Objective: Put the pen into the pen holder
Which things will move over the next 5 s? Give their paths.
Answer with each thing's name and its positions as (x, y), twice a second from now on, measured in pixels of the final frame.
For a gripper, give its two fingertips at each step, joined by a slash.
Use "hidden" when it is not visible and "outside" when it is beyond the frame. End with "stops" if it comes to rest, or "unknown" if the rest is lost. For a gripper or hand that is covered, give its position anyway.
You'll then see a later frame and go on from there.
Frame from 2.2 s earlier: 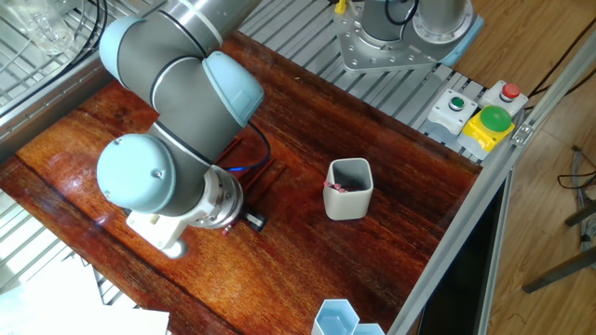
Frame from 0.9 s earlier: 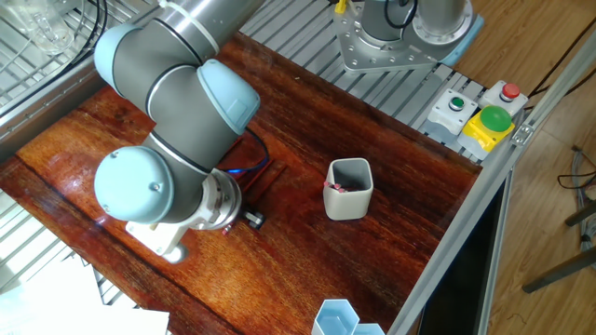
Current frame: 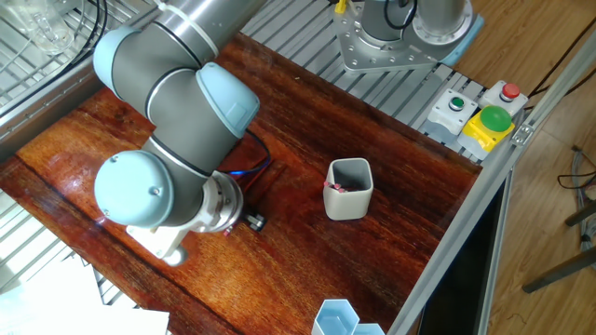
red pencil with pink eraser: (255, 198) (256, 196) (261, 182) (261, 187) (266, 183) (289, 160) (284, 169) (279, 179) (280, 182) (287, 180) (288, 187)
gripper: (252, 210)/(247, 207) (249, 207)/(249, 206) (256, 189)/(256, 189) (256, 194)/(256, 193) (266, 182)/(265, 182) (284, 166)/(283, 165) (270, 188)/(270, 187) (272, 186)/(271, 186) (270, 200)/(270, 200) (278, 191)/(277, 191) (286, 188)/(286, 187)

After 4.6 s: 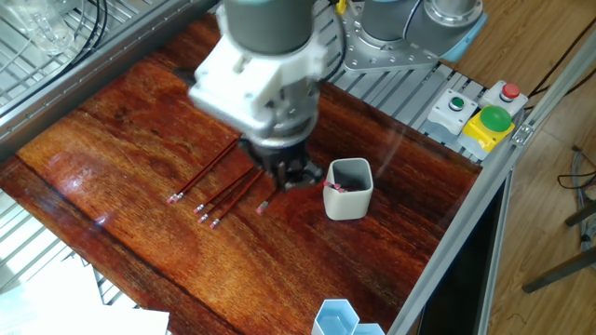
red pencil with pink eraser: (288, 180) (288, 189) (277, 204) (293, 180) (316, 154) (324, 146) (330, 129) (330, 122) (327, 132) (322, 156) (321, 174)
gripper: (284, 185)/(283, 185) (284, 193)/(283, 193) (272, 211)/(271, 211) (291, 175)/(290, 175) (316, 152)/(316, 152) (317, 146)/(317, 146) (329, 125)/(328, 124) (329, 123)/(329, 122) (325, 132)/(324, 132) (317, 162)/(316, 162) (316, 175)/(315, 175)

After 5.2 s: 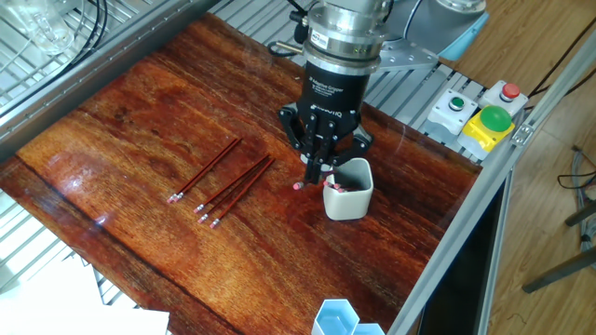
red pencil with pink eraser: (322, 178) (327, 180) (328, 178) (327, 177) (322, 176) (306, 206) (289, 225) (284, 224) stops
gripper: (316, 176)/(315, 176) (319, 179)/(319, 179) (321, 177)/(320, 177) (322, 176)/(321, 176) (324, 176)/(313, 171) (338, 180)/(312, 167) (337, 176)/(313, 164) (330, 171)/(305, 160) (308, 172)/(282, 162) (303, 172)/(275, 163) (305, 171)/(276, 160)

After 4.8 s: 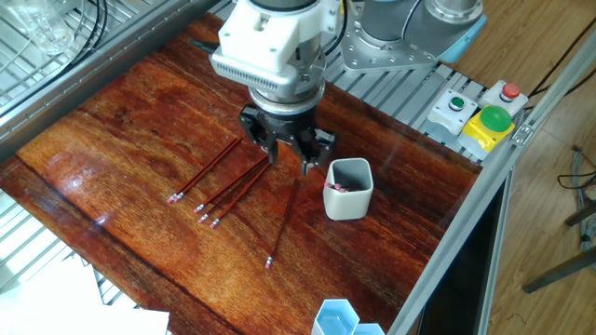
gripper: (306, 168)/(276, 157) (301, 185)/(276, 175) (301, 186)/(278, 177) (306, 180)/(282, 170) (298, 199)/(275, 191) (299, 207)/(278, 198) (308, 191)/(286, 181) (304, 201)/(282, 192) (302, 209)/(279, 200) (293, 225)/(271, 217) (288, 230)/(274, 224)

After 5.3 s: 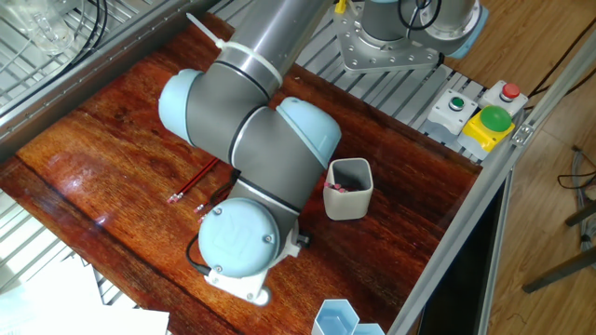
red pencil with pink eraser: hidden hidden hidden hidden (297, 186) (309, 171) (309, 181) (305, 193) (314, 182) (327, 166) (327, 177)
gripper: (289, 231)/(280, 227) (285, 228)/(285, 228) (290, 211)/(289, 211) (299, 183)/(299, 183) (297, 198)/(296, 198) (313, 175)/(312, 175) (313, 177)/(313, 177) (310, 191)/(309, 190) (307, 191)/(307, 191) (330, 158)/(329, 158) (333, 176)/(332, 175)

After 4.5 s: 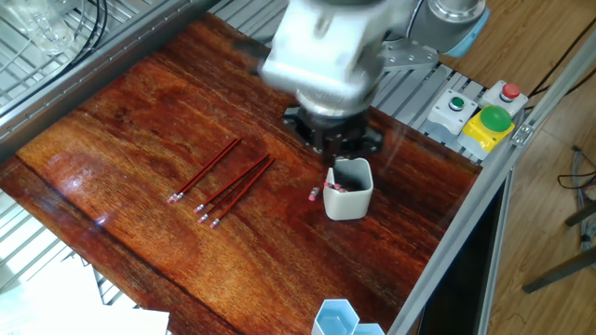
red pencil with pink eraser: (327, 166) (327, 177) (329, 182) (331, 176) (340, 167) (347, 158) (346, 150) (343, 149) (341, 149) stops
gripper: (331, 158)/(331, 157) (332, 177)/(331, 176) (325, 184)/(324, 184) (329, 178)/(328, 178) (343, 163)/(342, 163) (350, 145)/(349, 145) (349, 142)/(348, 142) (343, 140)/(342, 139) stops

